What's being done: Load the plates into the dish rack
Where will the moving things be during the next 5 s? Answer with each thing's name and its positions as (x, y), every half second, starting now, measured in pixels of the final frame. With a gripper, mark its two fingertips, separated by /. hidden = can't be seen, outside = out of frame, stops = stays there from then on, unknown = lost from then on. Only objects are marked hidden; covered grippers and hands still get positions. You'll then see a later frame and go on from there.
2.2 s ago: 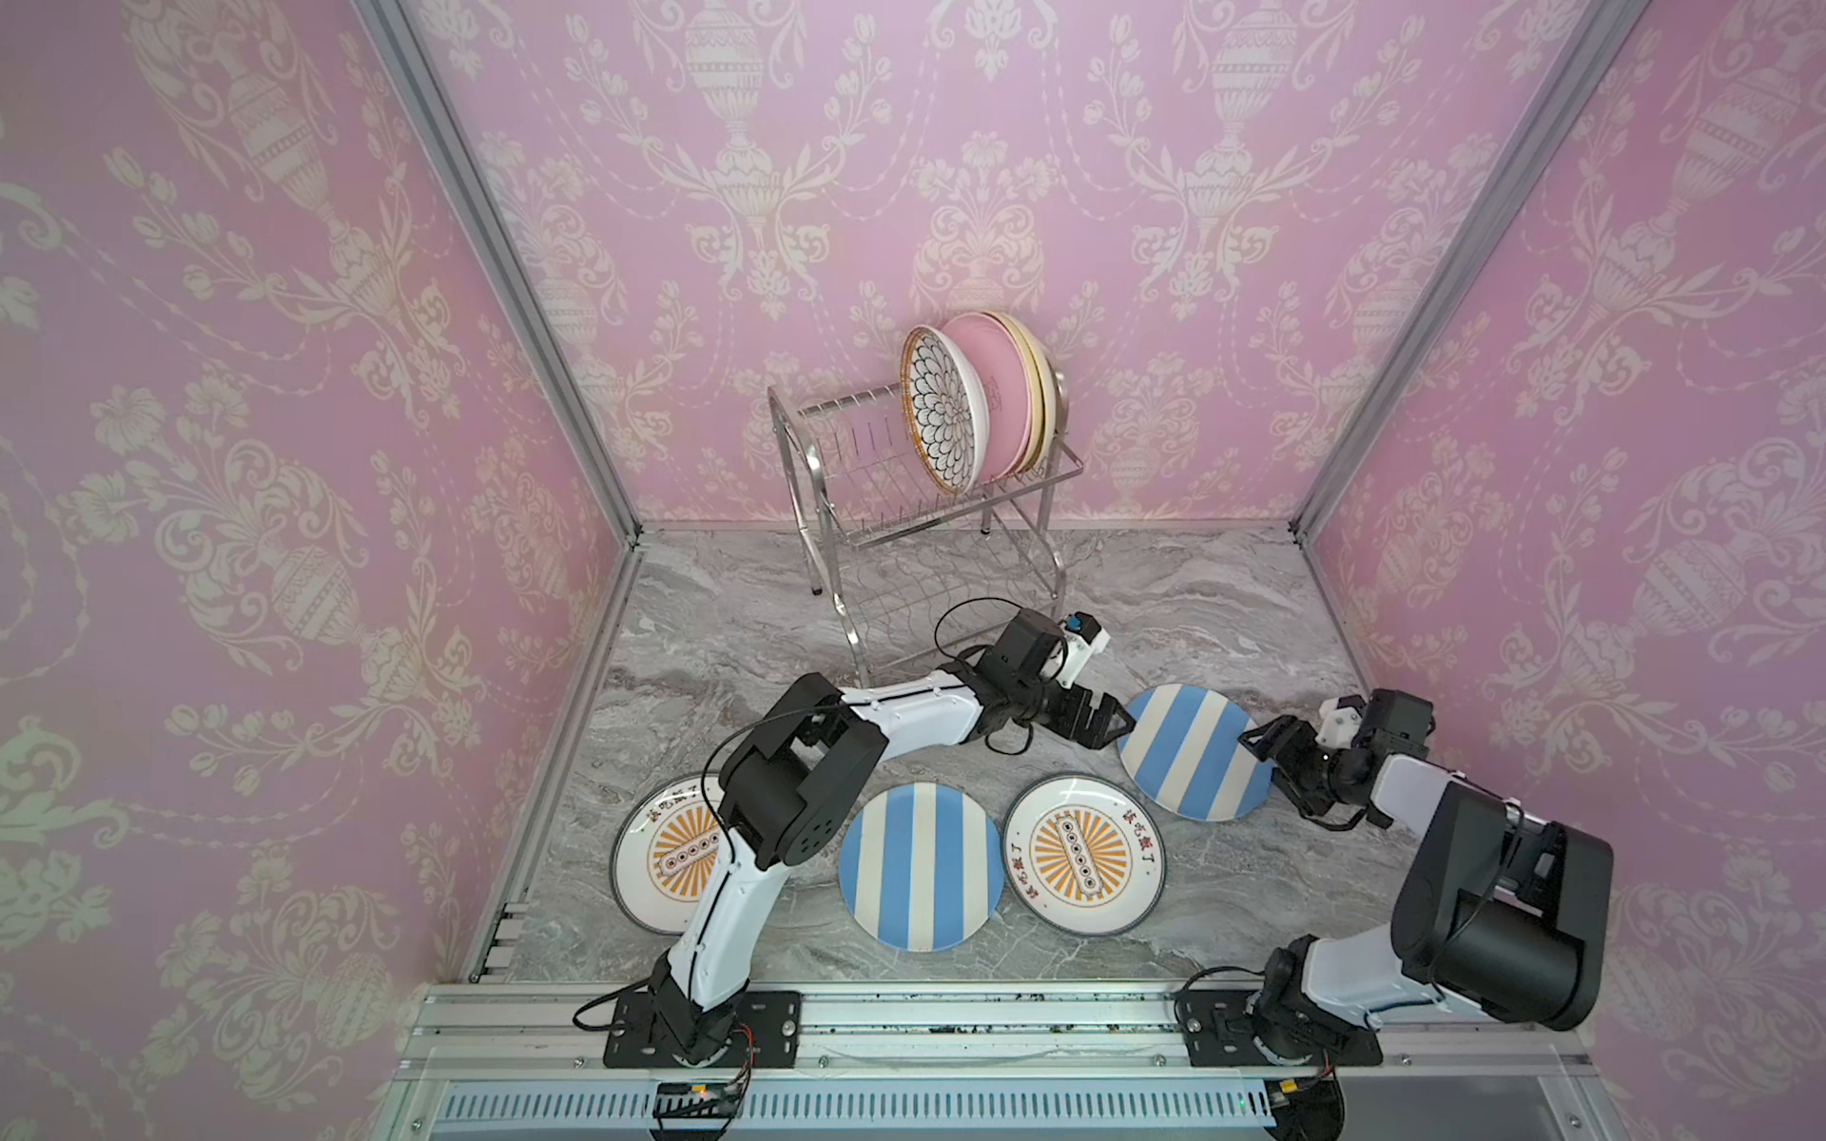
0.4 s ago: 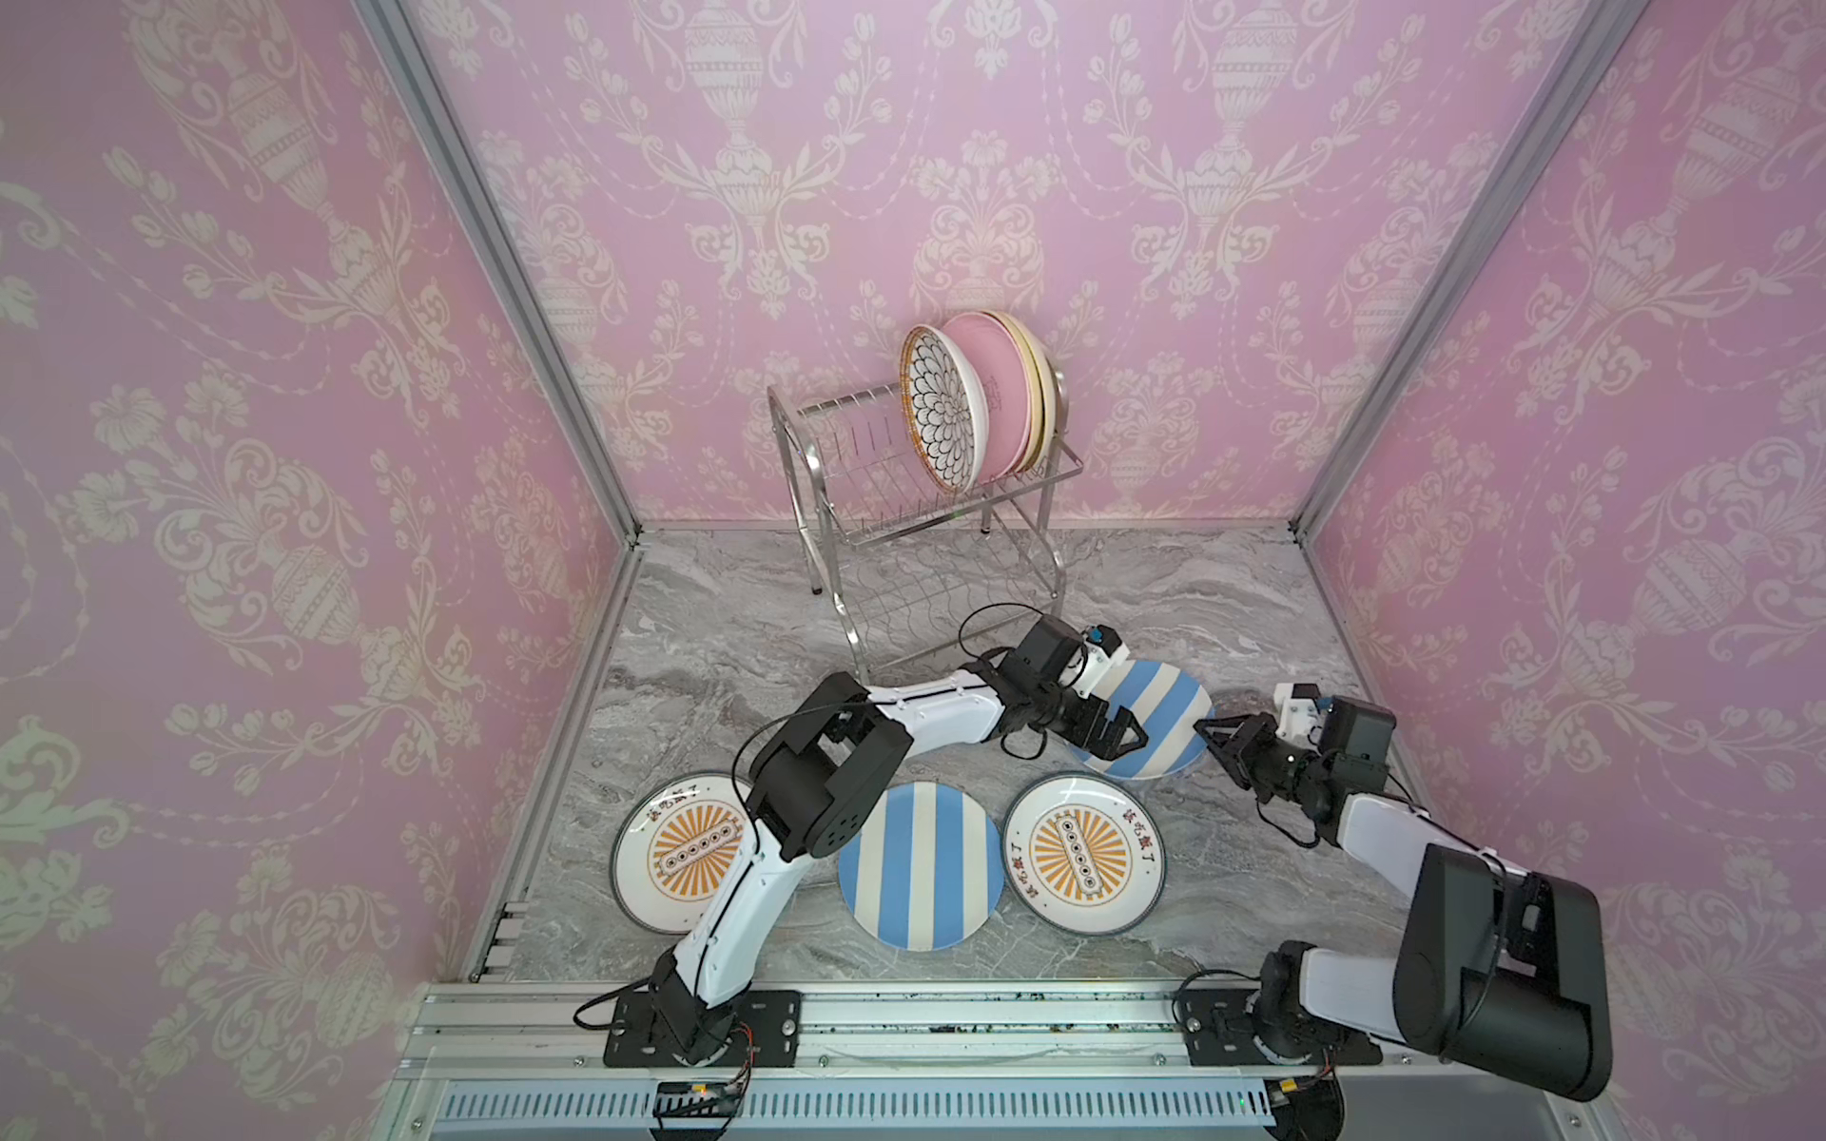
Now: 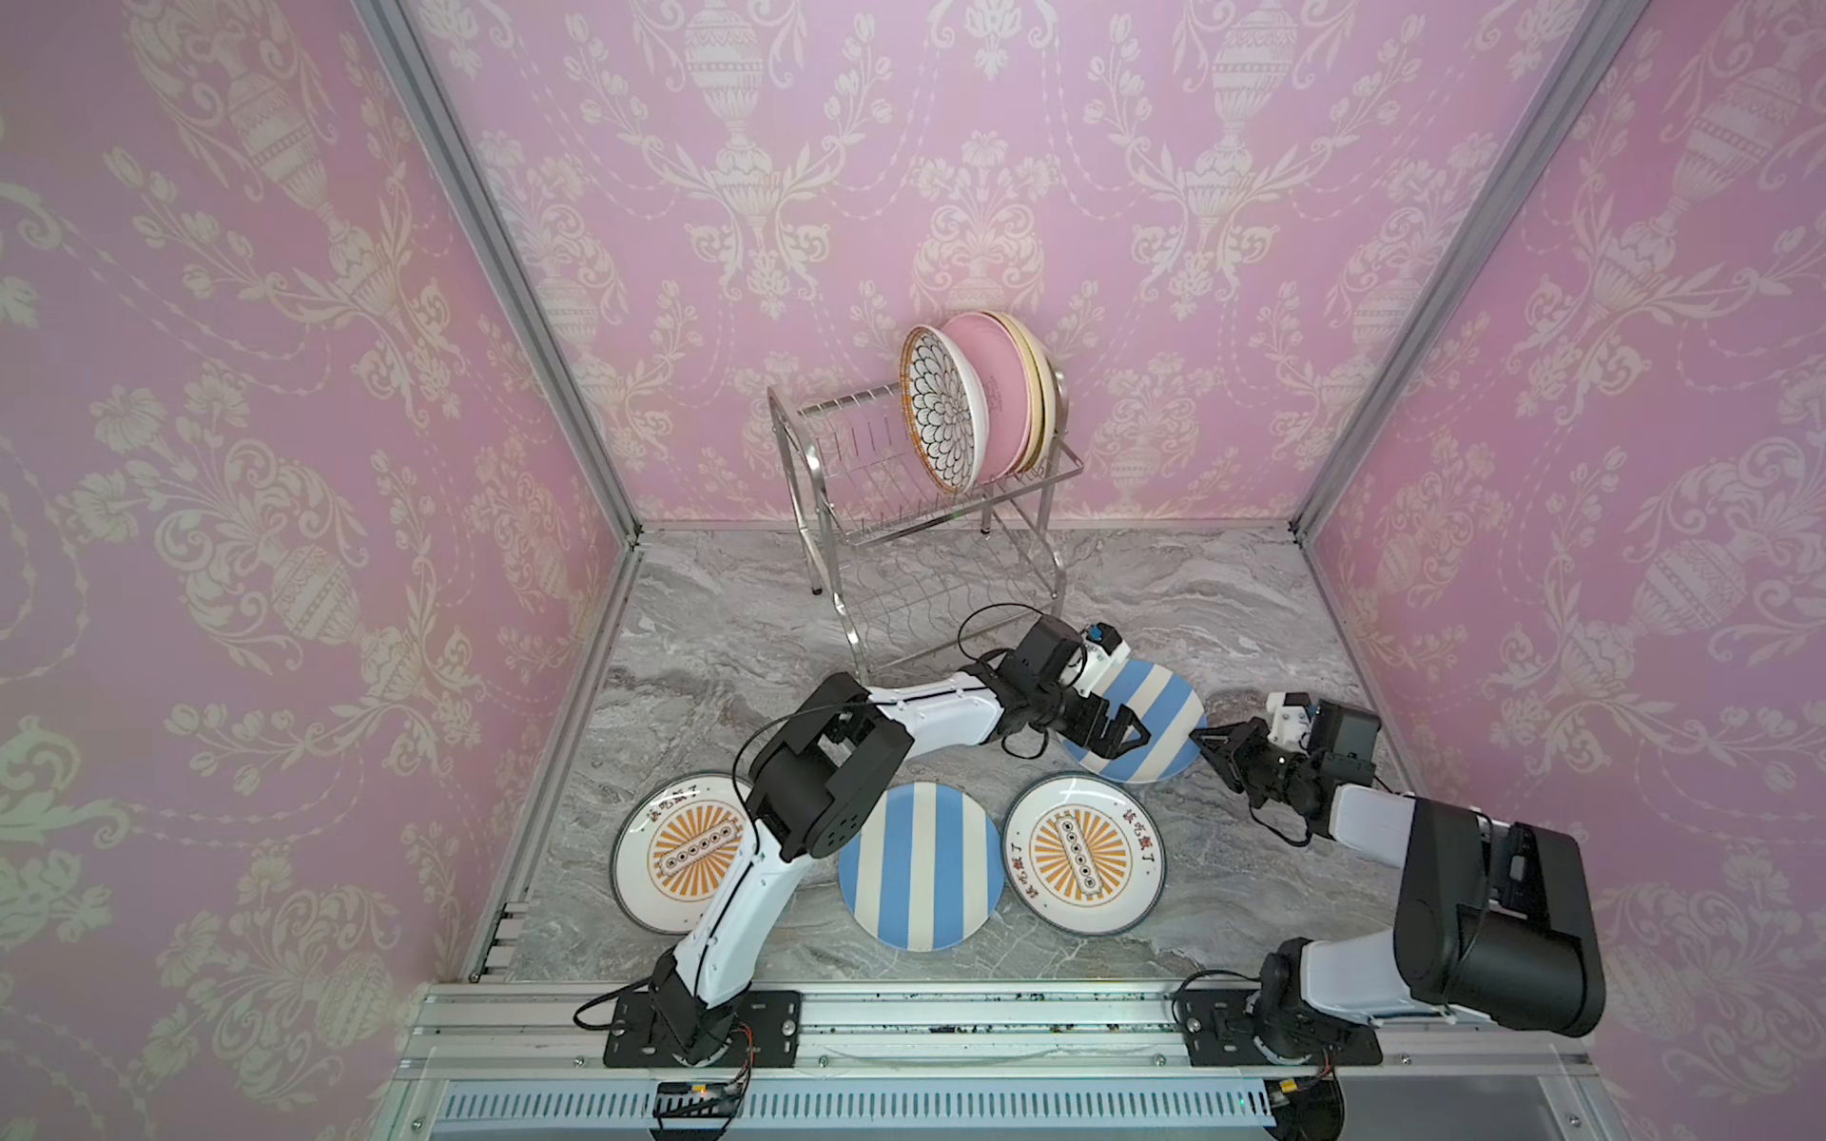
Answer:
blue and white striped plate: (1136, 719) (1120, 719) (1116, 716) (1108, 714) (1105, 713) (1104, 711) (1106, 704) (1127, 657) (1148, 609) (1092, 539) (965, 459)
robot's left gripper: (1098, 710)/(1146, 737) (1038, 665)/(1094, 686) (1040, 675)/(1096, 696) (1051, 685)/(1106, 705) (1023, 671)/(1081, 693) (1031, 677)/(1088, 694) (1039, 678)/(1096, 691) (1046, 673)/(1103, 687) (987, 595)/(1051, 612) (790, 563)/(867, 565) (709, 610)/(785, 595)
robot's right gripper: (1192, 733)/(1196, 742) (1182, 738)/(1186, 747) (1176, 734)/(1180, 744) (1166, 733)/(1170, 741) (1167, 732)/(1170, 741) (1165, 731)/(1170, 739) (1166, 721)/(1168, 725) (1190, 698)/(1191, 699) (1241, 629)/(1244, 630) (1179, 528)/(1181, 528) (1003, 447)/(1006, 446)

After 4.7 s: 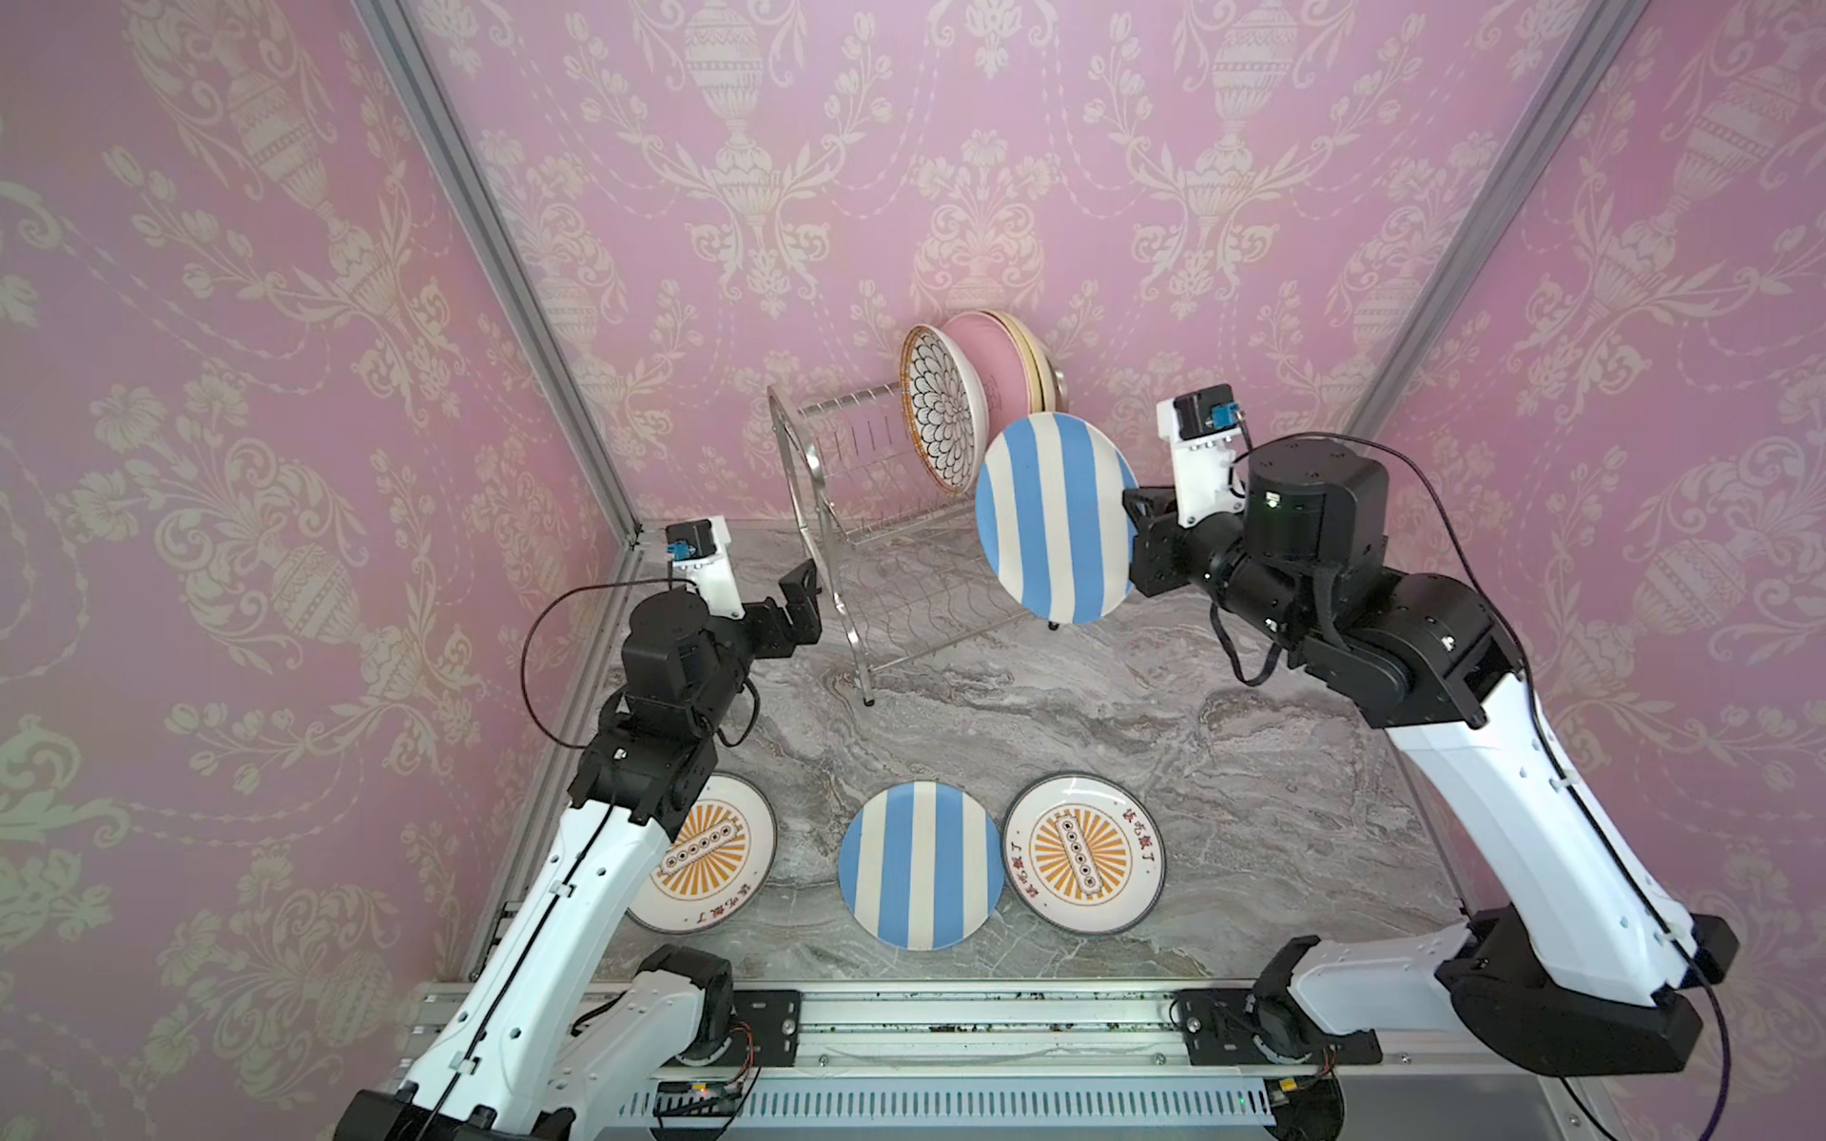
blue and white striped plate: (1059, 516) (919, 431) (911, 396) (909, 378) (910, 388) (910, 399) (914, 409) (928, 414) stops
robot's left gripper: (734, 574)/(814, 567) (714, 617)/(789, 602) (727, 631)/(799, 617) (736, 637)/(807, 623) (739, 638)/(808, 624) (740, 638)/(809, 625) (741, 639)/(811, 626) (742, 639)/(811, 626) (743, 639)/(812, 626) (743, 643)/(812, 630) (739, 656)/(809, 642)
robot's right gripper: (1128, 497)/(1130, 496) (973, 414)/(976, 413) (933, 395)/(935, 395) (950, 368)/(952, 367) (949, 386)/(951, 385) (949, 390)/(951, 389) (946, 399)/(948, 398) (934, 403)/(955, 396) (914, 424)/(962, 406) (918, 454)/(979, 428) (976, 528)/(1046, 500)

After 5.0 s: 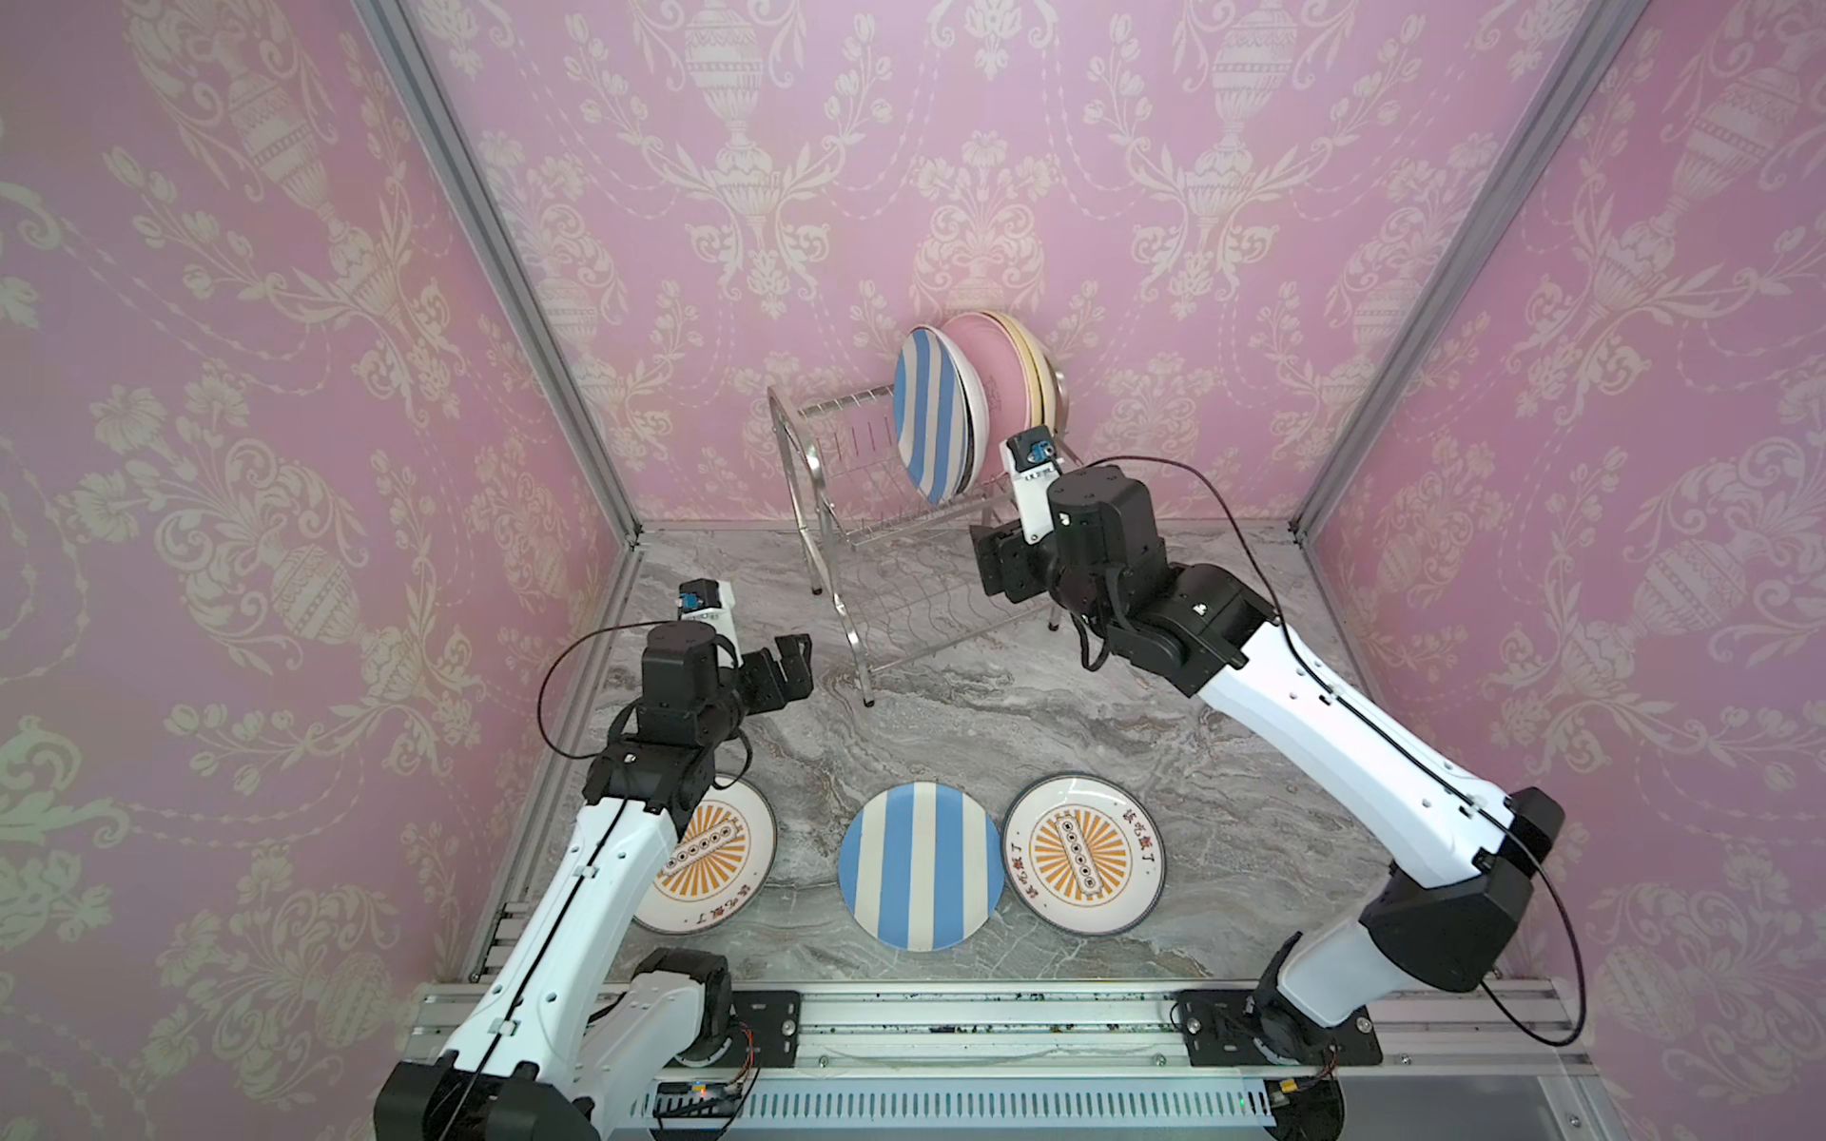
white plate with orange sunburst: (1084, 853) (1084, 853) (1084, 853) (1084, 853) (1084, 853) (1084, 853) (1081, 850) (1076, 836) (1094, 736) (1070, 636) (984, 536)
robot's left gripper: (739, 656)/(809, 642) (813, 701)/(882, 702) (877, 740)/(940, 755) (919, 763)/(978, 785) (951, 757)/(1008, 780) (973, 768)/(1027, 793) (996, 785)/(1049, 811) (1015, 791)/(1066, 818) (979, 684)/(1037, 709) (815, 607)/(887, 618) (741, 620)/(807, 606)
robot's right gripper: (976, 528)/(1046, 500) (1134, 757)/(1192, 761) (1141, 849)/(1186, 863) (1145, 876)/(1177, 890) (1144, 870)/(1167, 883) (1146, 865)/(1160, 874) (1149, 857)/(1157, 864) (1150, 852)/(1153, 854) (1181, 784)/(1185, 786) (1145, 583)/(1149, 583) (1057, 498)/(1062, 496)

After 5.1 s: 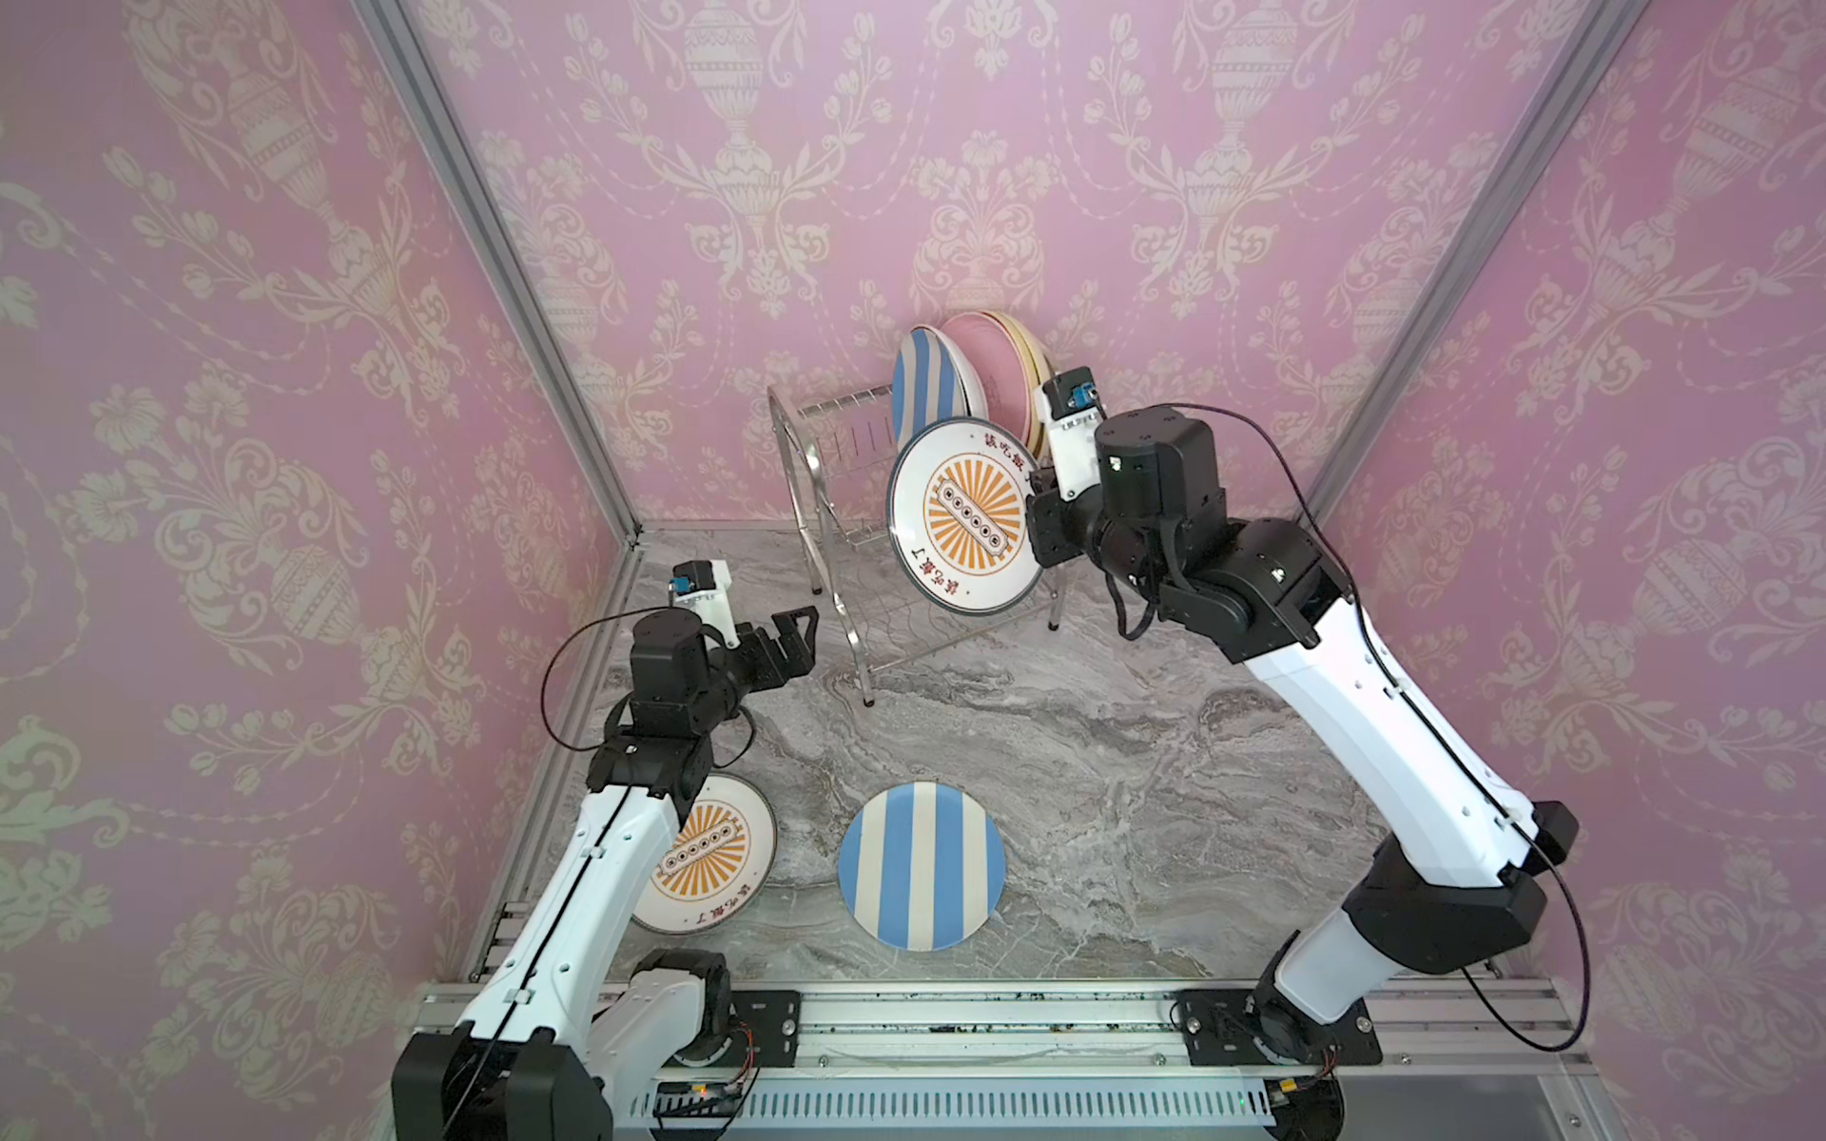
white plate with orange sunburst: (967, 516) (923, 448) (888, 389) (893, 373) (892, 383) (885, 404) (887, 398) (901, 368) (898, 372) (890, 393) (889, 401)
robot's left gripper: (750, 627)/(814, 612) (768, 632)/(828, 620) (778, 638)/(835, 625) (782, 641)/(839, 628) stops
robot's right gripper: (1038, 477)/(1042, 476) (1003, 389)/(1008, 388) (934, 380)/(938, 378) (941, 361)/(946, 360) (931, 376)/(935, 375) (921, 392)/(924, 391) (918, 396)/(922, 395) (938, 361)/(942, 360) (932, 370)/(936, 369) (925, 380)/(929, 379) (919, 389)/(923, 388)

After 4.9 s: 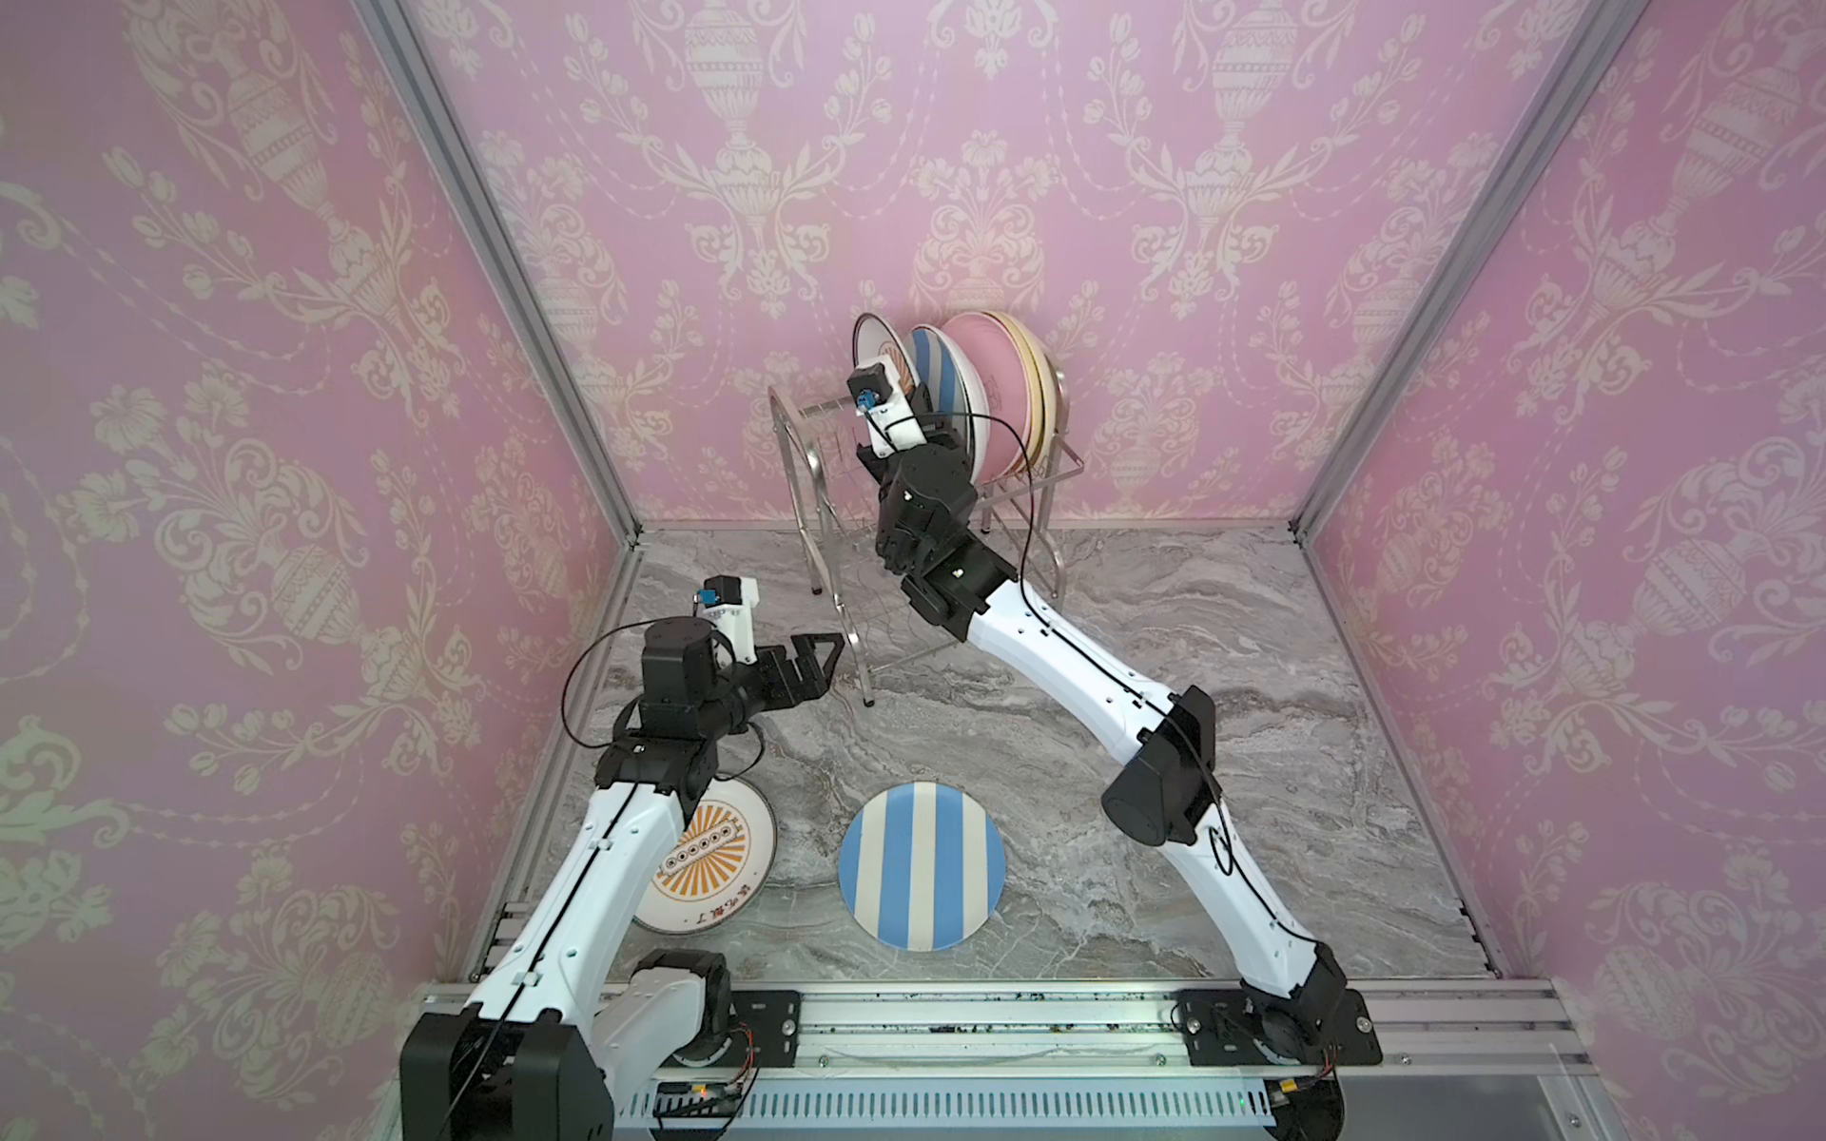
robot's left gripper: (785, 651)/(841, 640) (785, 651)/(841, 640) (785, 651)/(841, 640) (777, 657)/(835, 645) (760, 675)/(823, 658) (799, 742)/(867, 732) (807, 820)/(876, 807) (805, 837)/(874, 820) (806, 848)/(874, 828) (813, 852)/(878, 829) (827, 854)/(890, 830)
robot's right gripper: (921, 386)/(925, 385) (911, 389)/(933, 383) (894, 395)/(938, 382) (891, 407)/(953, 385) (928, 464)/(1011, 429) (1038, 738)/(1092, 722) (1035, 859)/(1085, 854) (1011, 866)/(1059, 861) (1004, 862)/(1051, 859) (998, 851)/(1040, 852) (975, 846)/(1011, 848)

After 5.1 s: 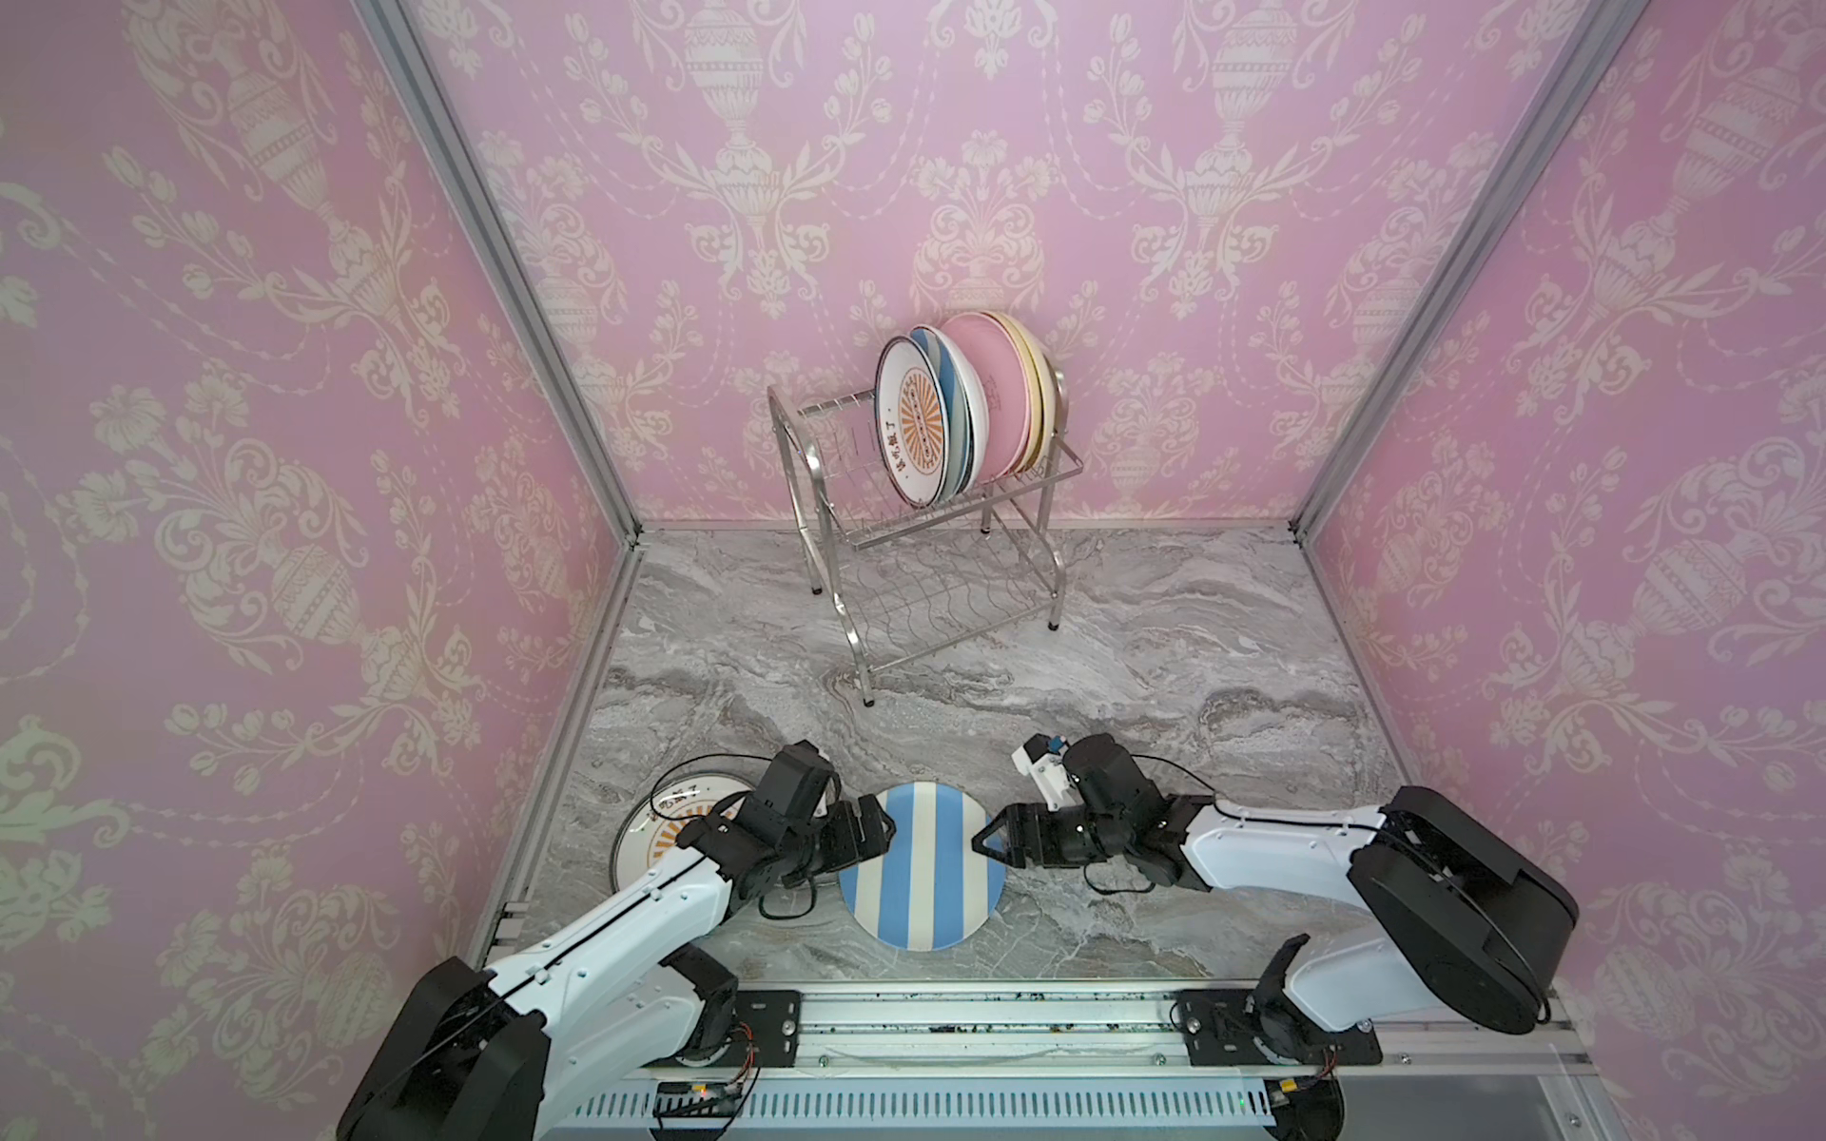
blue and white striped plate: (922, 864) (933, 861) (939, 861) (939, 864) (933, 853) (952, 752) (967, 626) (963, 505) (929, 426) (900, 415) (889, 408)
robot's left gripper: (831, 853)/(893, 830) (858, 841)/(918, 821) (861, 838)/(921, 819) (862, 835)/(924, 816) (855, 820)/(920, 805) (801, 700)/(873, 694) (736, 654)/(810, 639) (716, 646)/(786, 624) (717, 660)/(784, 635) (717, 674)/(782, 646) (714, 679)/(779, 651)
robot's right gripper: (975, 847)/(1011, 849) (974, 846)/(1004, 849) (979, 844)/(997, 849) (995, 849)/(1005, 852) (992, 829)/(994, 829) (1041, 746)/(1044, 746) (1051, 600)/(1053, 599) (1022, 472)/(1025, 471) (983, 410)/(986, 410) (936, 413)/(938, 413) (927, 400)/(930, 399)

